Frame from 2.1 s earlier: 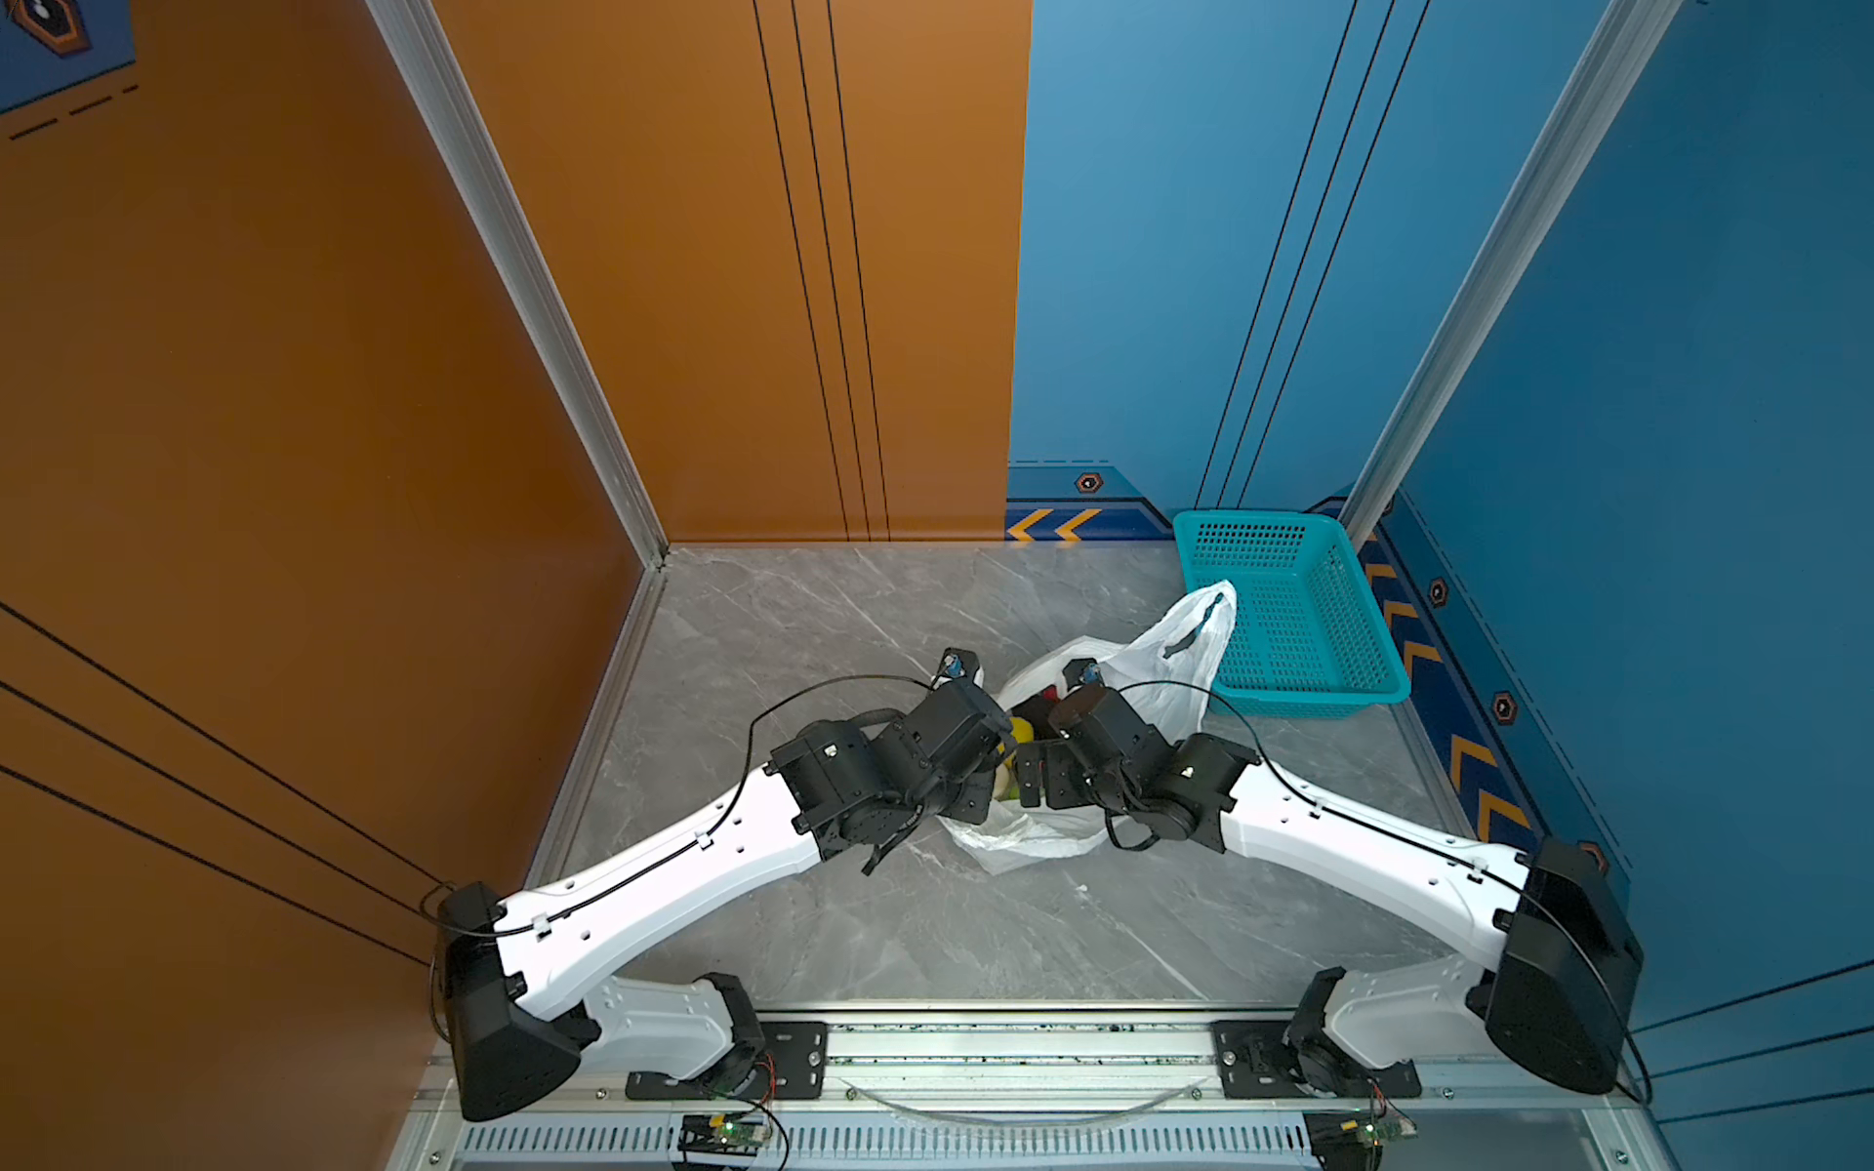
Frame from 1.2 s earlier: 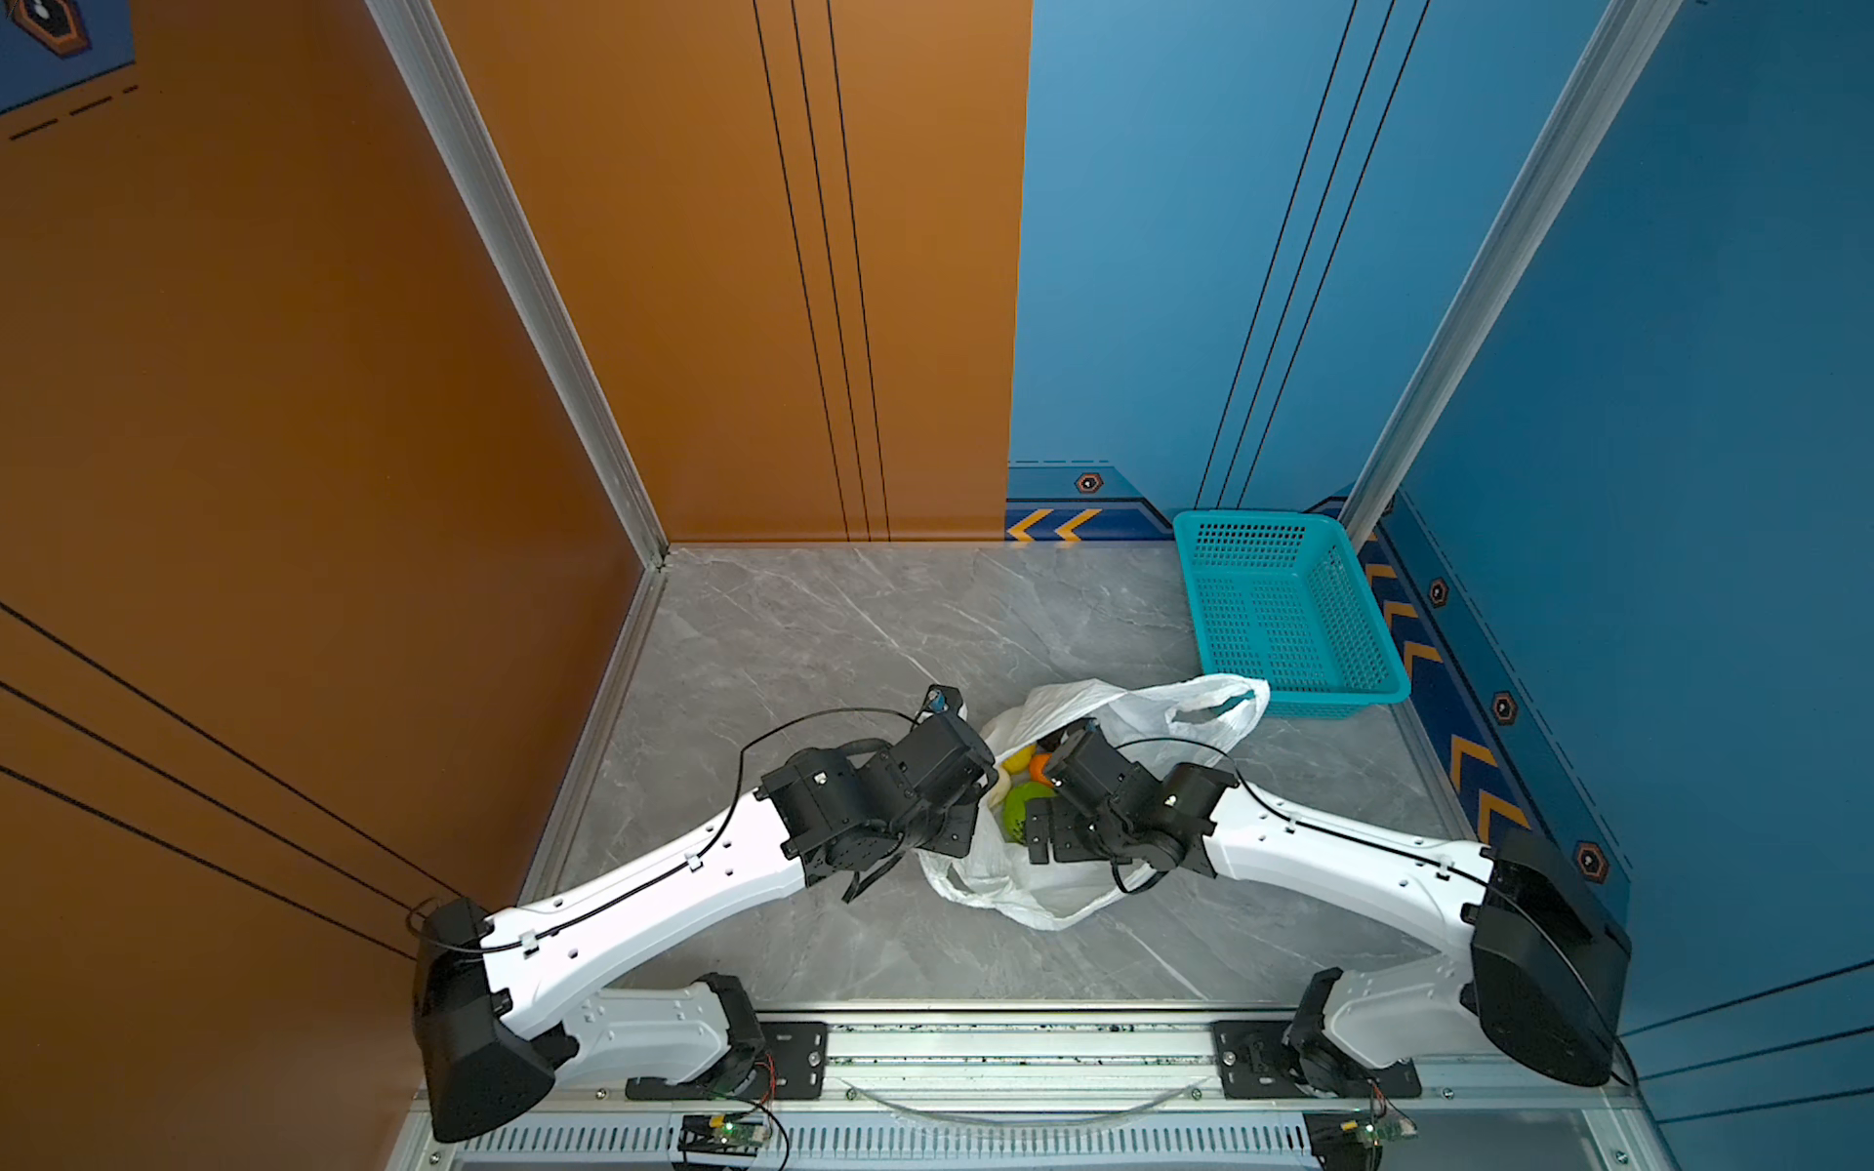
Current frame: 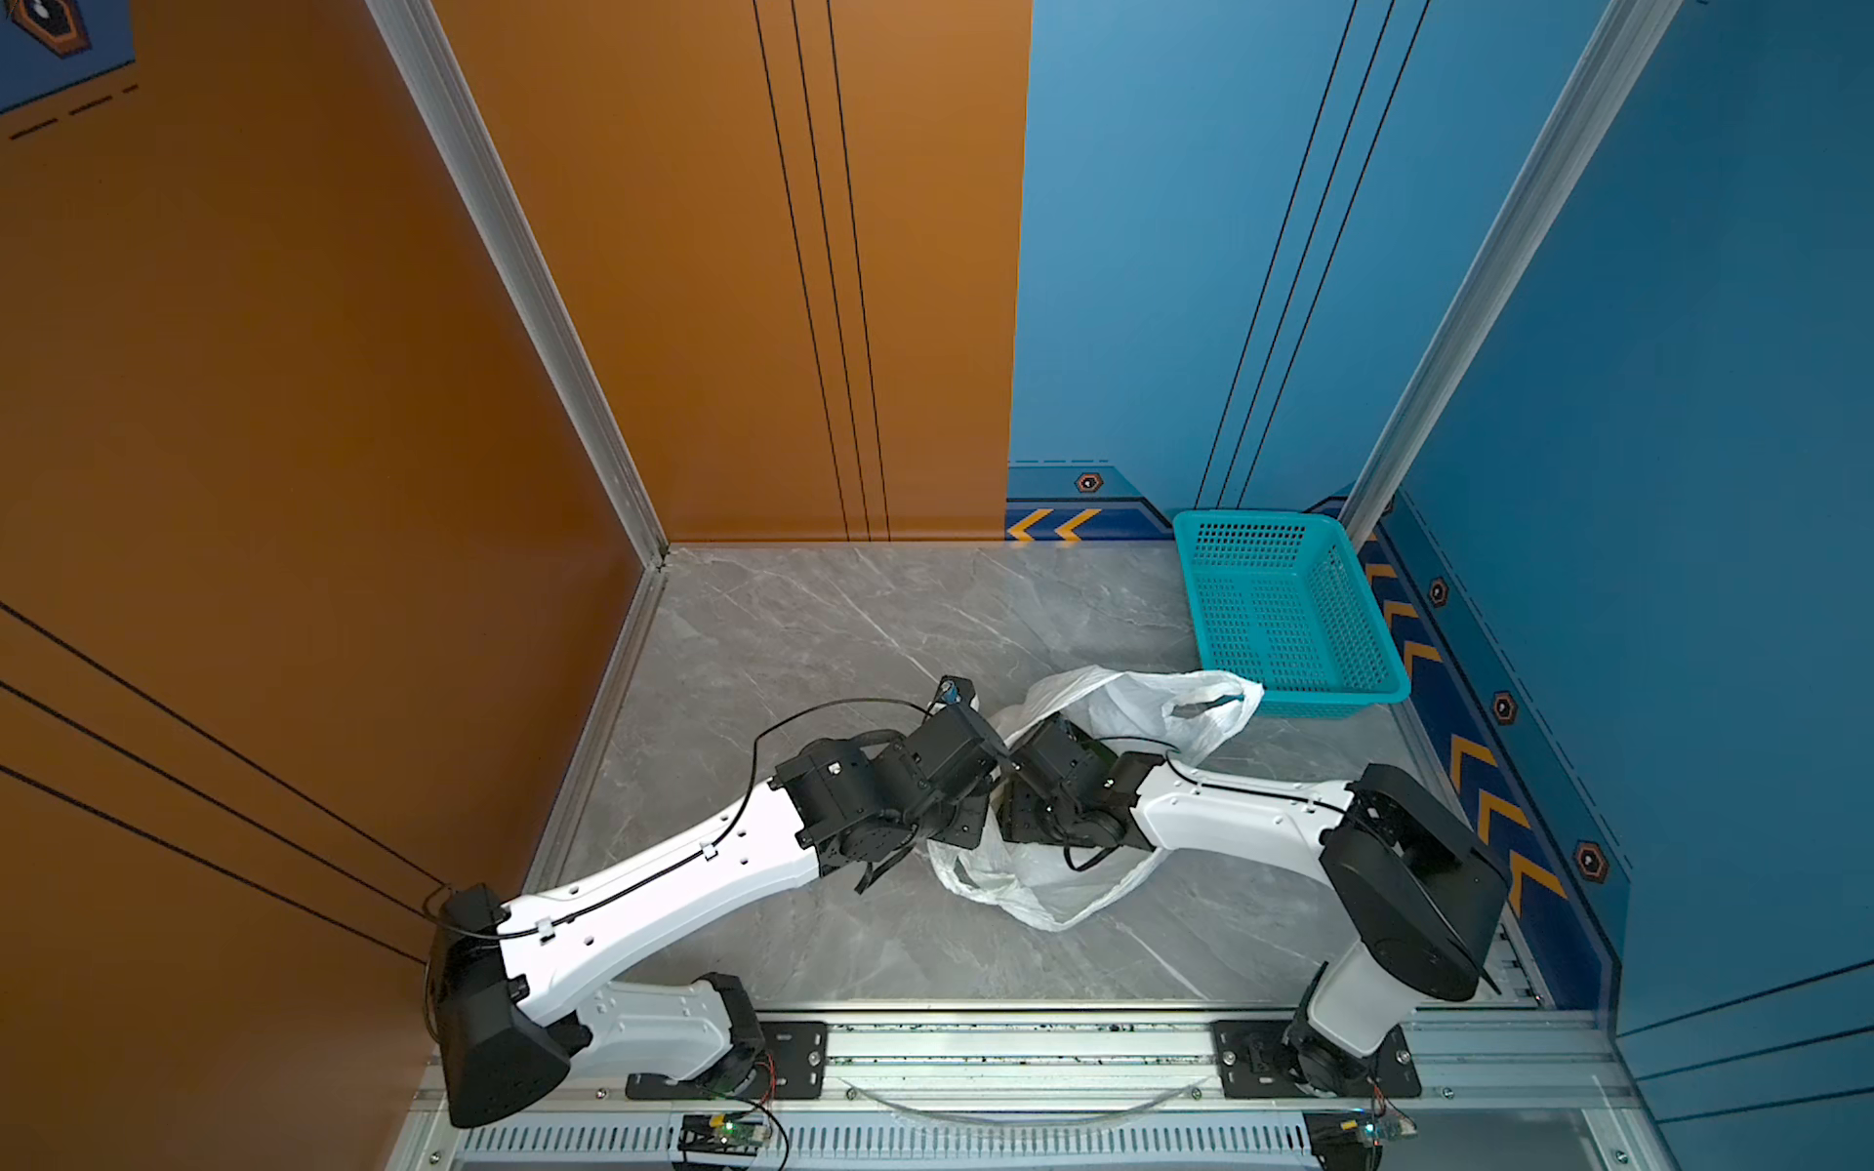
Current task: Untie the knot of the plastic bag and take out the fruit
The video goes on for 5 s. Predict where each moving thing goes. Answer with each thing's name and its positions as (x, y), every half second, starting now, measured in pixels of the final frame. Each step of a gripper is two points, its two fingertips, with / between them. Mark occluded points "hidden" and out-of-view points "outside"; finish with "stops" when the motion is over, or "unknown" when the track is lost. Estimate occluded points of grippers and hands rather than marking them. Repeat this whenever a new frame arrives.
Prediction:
bumpy green fruit: (1016, 802) (1032, 795) (1083, 728) (1179, 612) (1243, 605) (1242, 641) stops
robot's right gripper: (1003, 819)/(1050, 823) (1009, 807)/(1057, 809) (1053, 743)/(1103, 747) (1171, 587)/(1217, 607) (1230, 595)/(1271, 621) (1224, 624)/(1268, 650) (1223, 624)/(1280, 656) (1188, 563)/(1260, 586) (1052, 692)/(1126, 678) (1031, 822)/(1103, 795) (1034, 814)/(1106, 798)

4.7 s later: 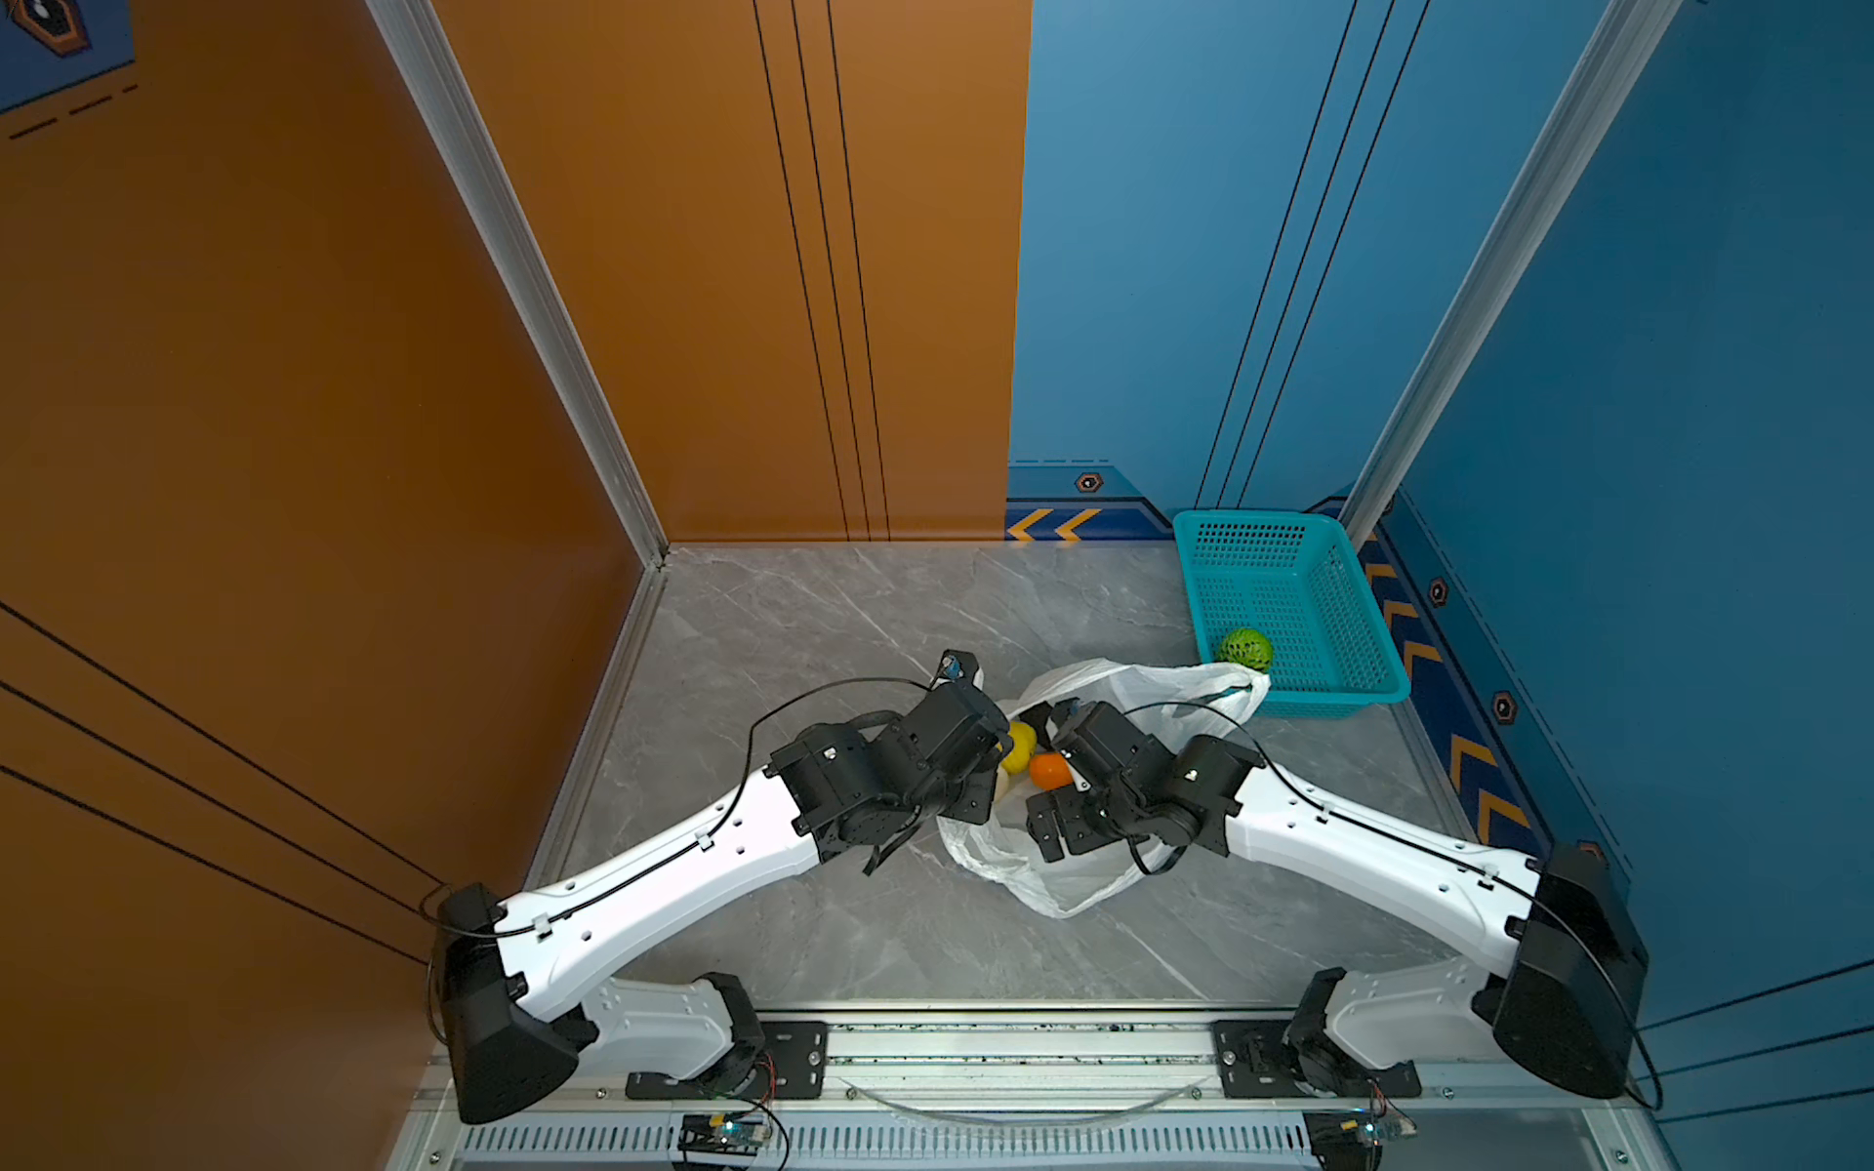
yellow-red peach: hidden hidden (1089, 802) hidden hidden (1069, 744) (1178, 617) (1260, 614) (1287, 647) (1294, 676) (1294, 674)
robot's right gripper: (1031, 829)/(1102, 805) (1047, 803)/(1119, 792) (1052, 792)/(1118, 790) (1053, 804)/(1098, 802) (1046, 797)/(1086, 795) (1047, 756)/(1089, 755) (1161, 595)/(1203, 607) (1262, 591)/(1297, 611) (1275, 631)/(1309, 651) (1269, 628)/(1326, 661) (1235, 582)/(1301, 615)

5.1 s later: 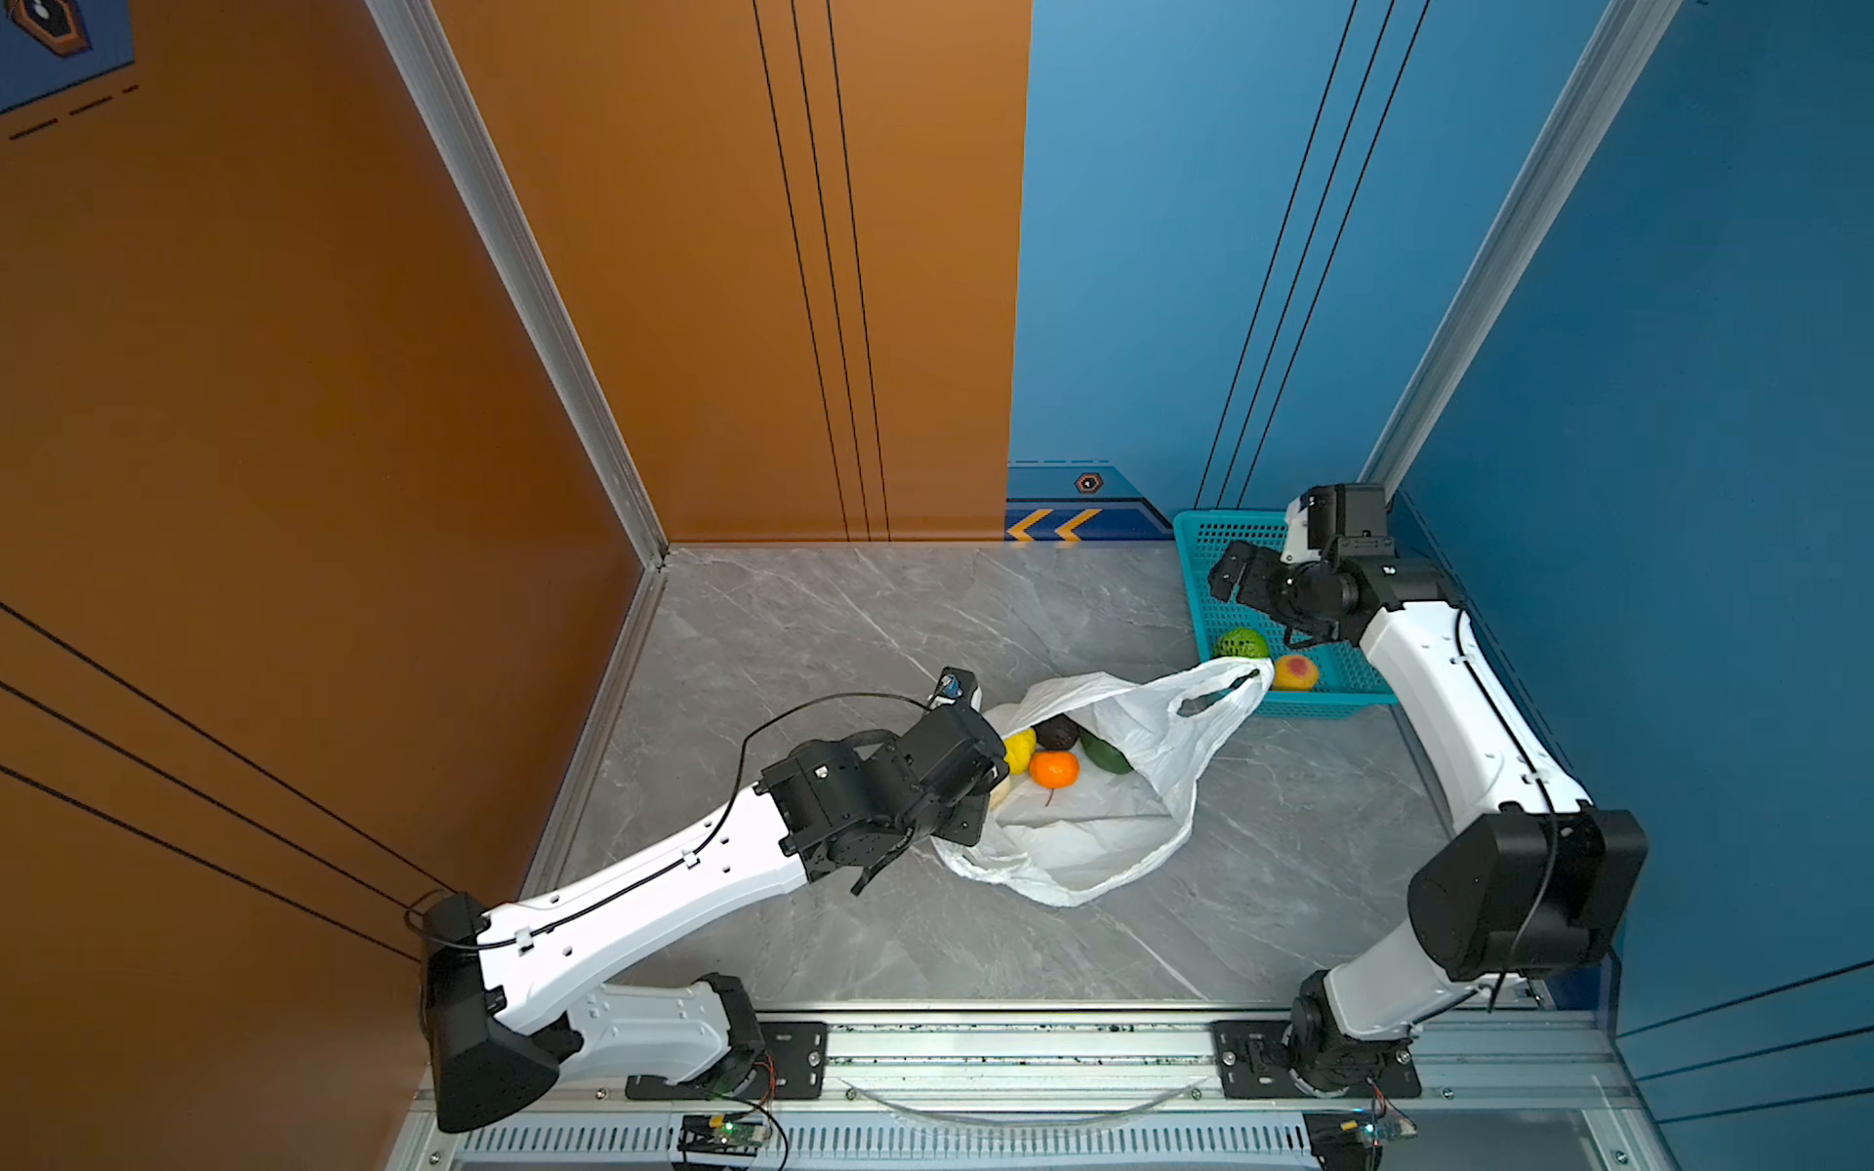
robot's right gripper: (1211, 575)/(1280, 603) (1083, 645)/(1158, 639) (1027, 786)/(1101, 758) (1008, 862)/(1076, 828) (998, 856)/(1069, 831) (999, 739)/(1069, 737) (995, 789)/(1068, 775) (1004, 858)/(1075, 837) (1010, 796)/(1070, 797) (1002, 766)/(1060, 777) (1016, 765)/(1054, 775)

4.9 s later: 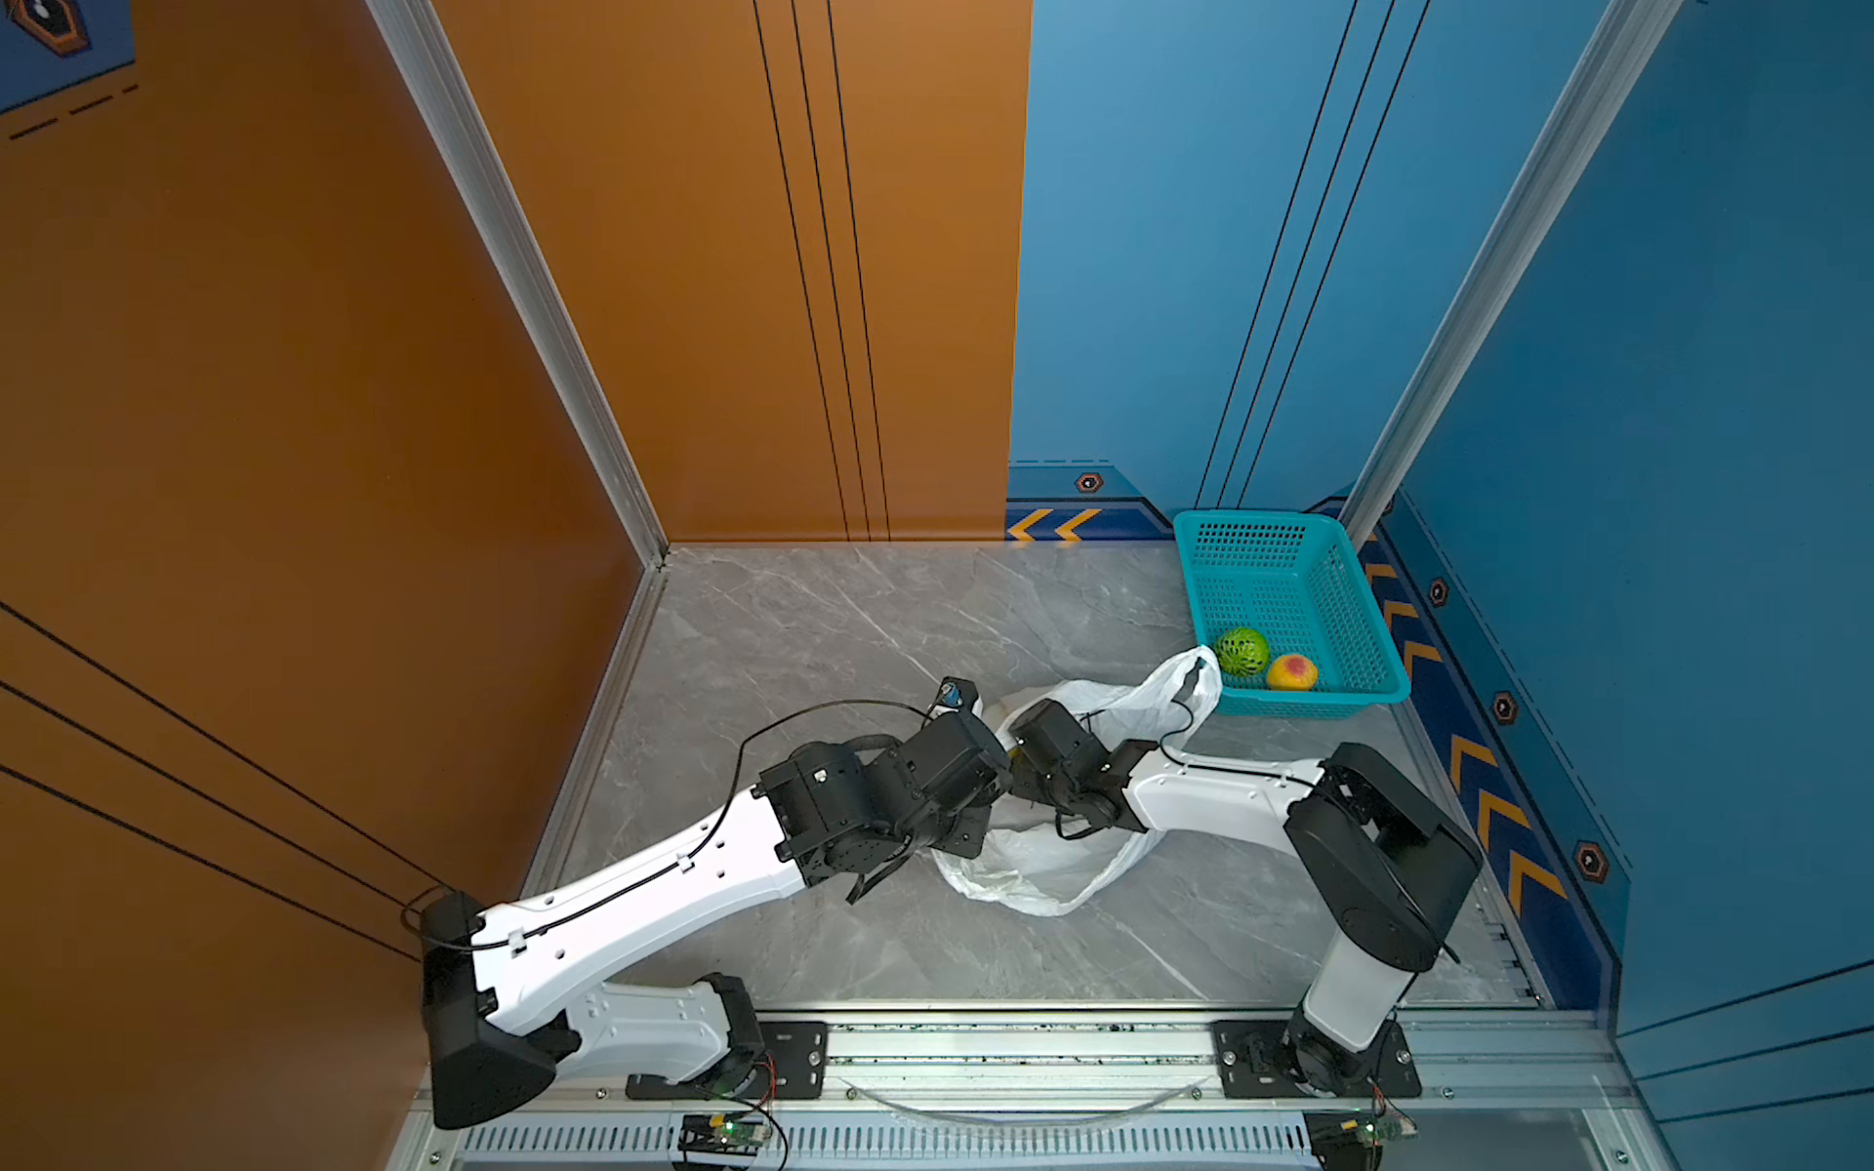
orange: hidden hidden (1037, 790) (1090, 718) (1216, 615) (1260, 604) hidden hidden hidden hidden (1283, 609)
robot's right gripper: (1017, 766)/(1055, 776) (1005, 768)/(1044, 777) (1009, 780)/(1049, 784) (1061, 720)/(1103, 726) (1205, 596)/(1242, 618) (1242, 607)/(1273, 631) (1246, 607)/(1284, 634) (1226, 609)/(1277, 642) (1191, 574)/(1258, 602) (1092, 653)/(1165, 658) (1036, 722)/(1111, 716)

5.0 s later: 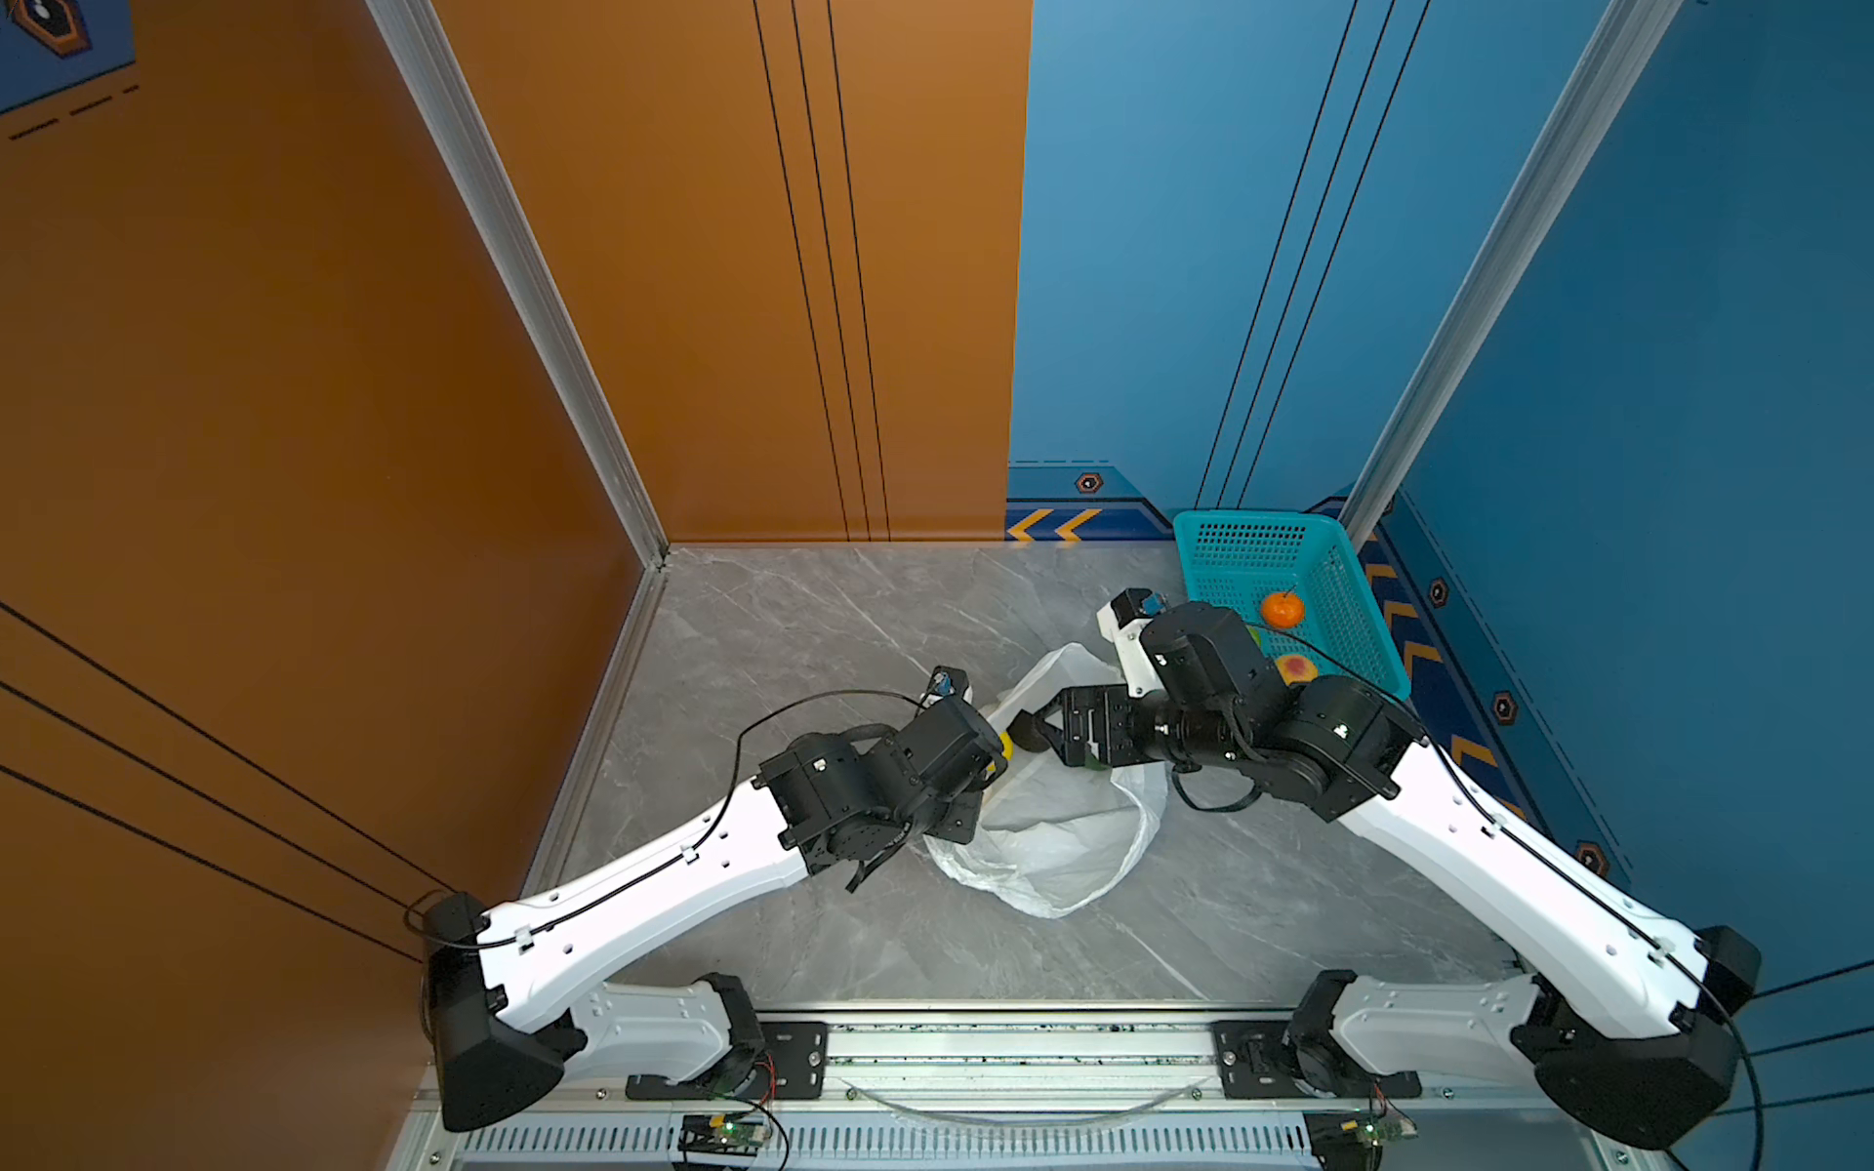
yellow lemon: (998, 749) (998, 749) (998, 749) (998, 747) hidden hidden hidden hidden (1034, 749) (1142, 676) (1271, 653)
robot's right gripper: (1036, 722)/(1111, 716) (1081, 755)/(1164, 749) (1046, 786)/(1125, 782) (986, 801)/(1056, 795) (967, 776)/(1023, 783) (966, 739)/(1016, 760) (958, 723)/(996, 743) (979, 735)/(1010, 750) (1021, 750)/(1056, 763) (1107, 686)/(1144, 703) (1261, 625)/(1294, 653)

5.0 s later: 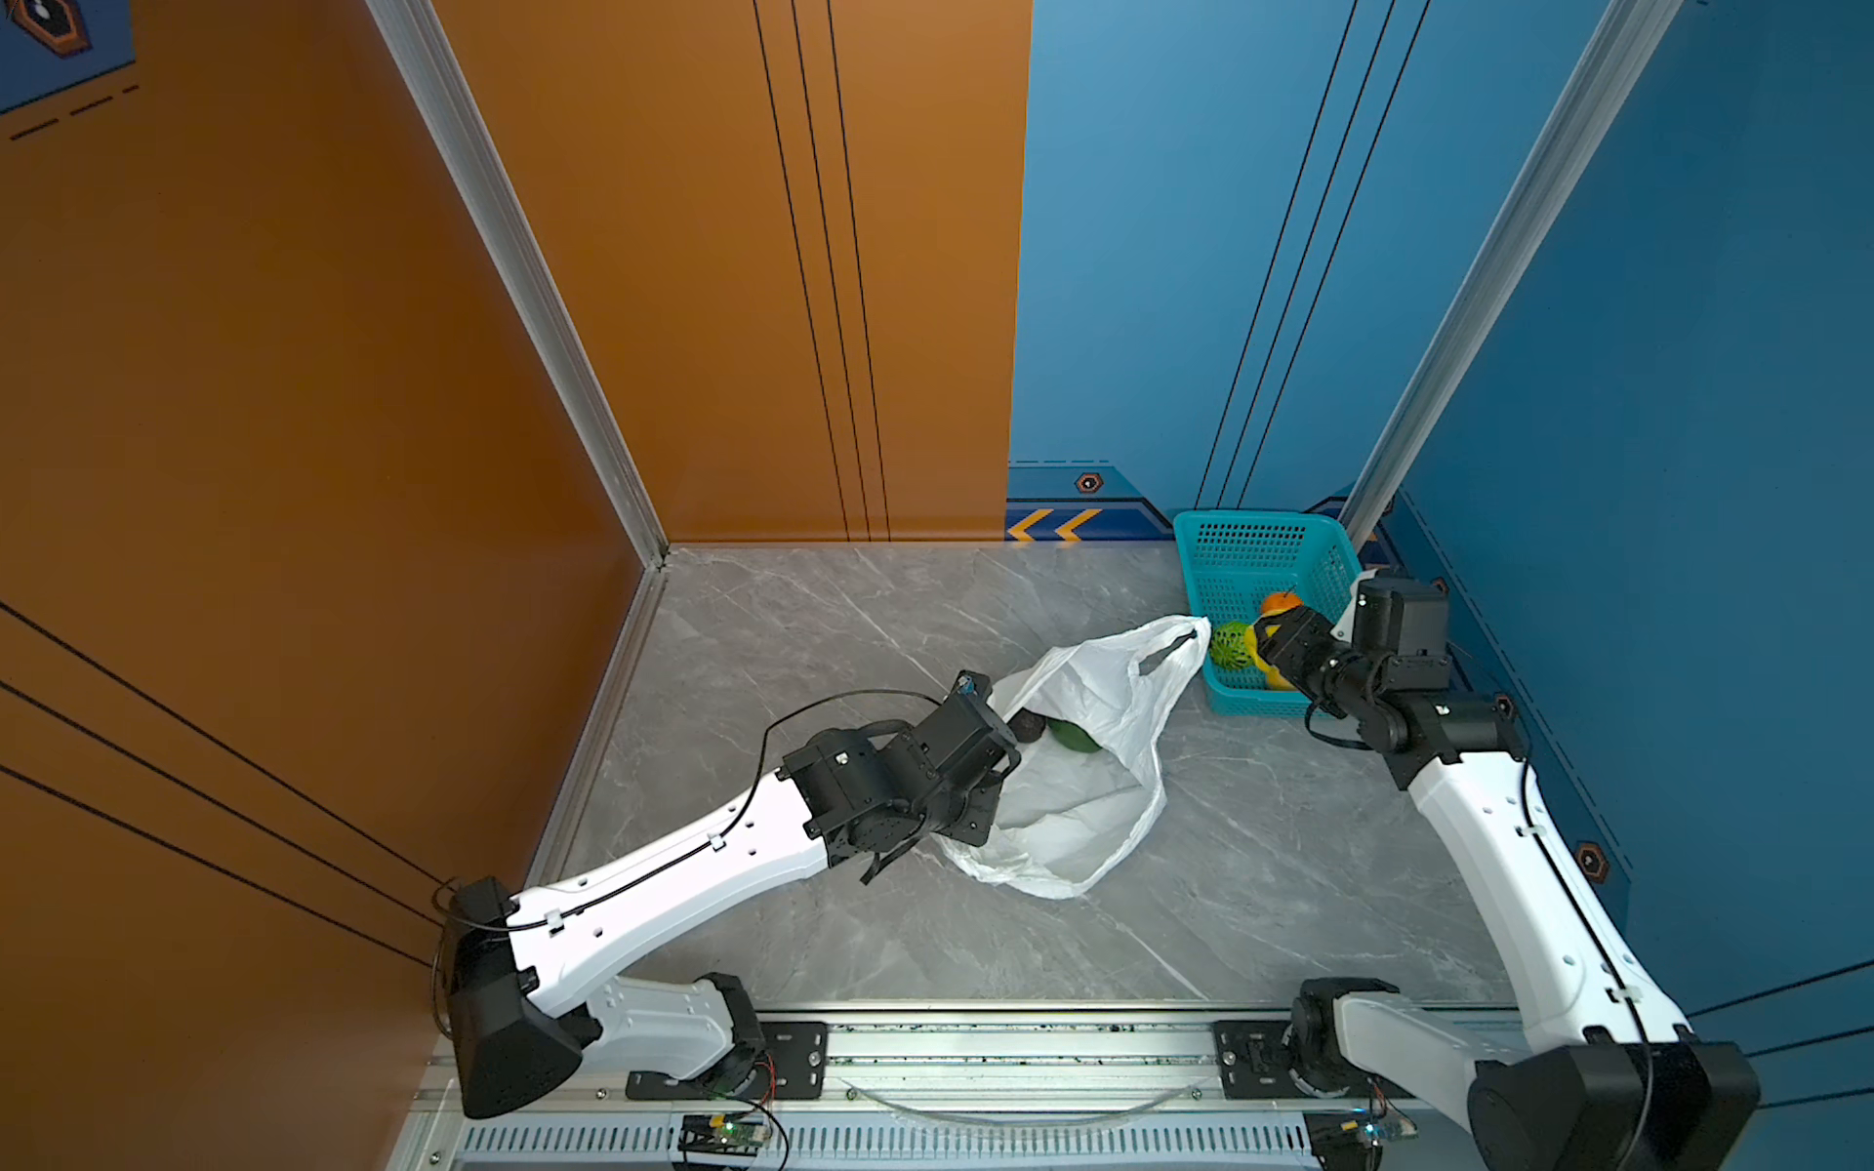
white plastic bag: (1072, 758) (1072, 758) (1072, 758) (1072, 758) (1072, 758) (1069, 758) (1069, 761) (1071, 782) (1080, 813) (1073, 824) (1059, 814)
robot's left gripper: (973, 790)/(973, 790) (974, 789)/(974, 789) (972, 786)/(972, 786) (971, 787)/(971, 787) (970, 789)/(970, 789) (967, 795)/(967, 795) (966, 795)/(966, 795) (959, 798)/(959, 798) (955, 829)/(955, 829) (952, 848)/(952, 848) (954, 849)/(954, 849)
robot's right gripper: (1261, 625)/(1293, 654) (1274, 606)/(1302, 634) (1264, 604)/(1309, 646) (1255, 579)/(1309, 622) (1204, 611)/(1274, 641) (1059, 725)/(1132, 720) (1034, 801)/(1102, 777) (1068, 901)/(1140, 874) (1039, 880)/(1114, 866) (976, 819)/(1043, 822) (952, 795)/(1013, 812)

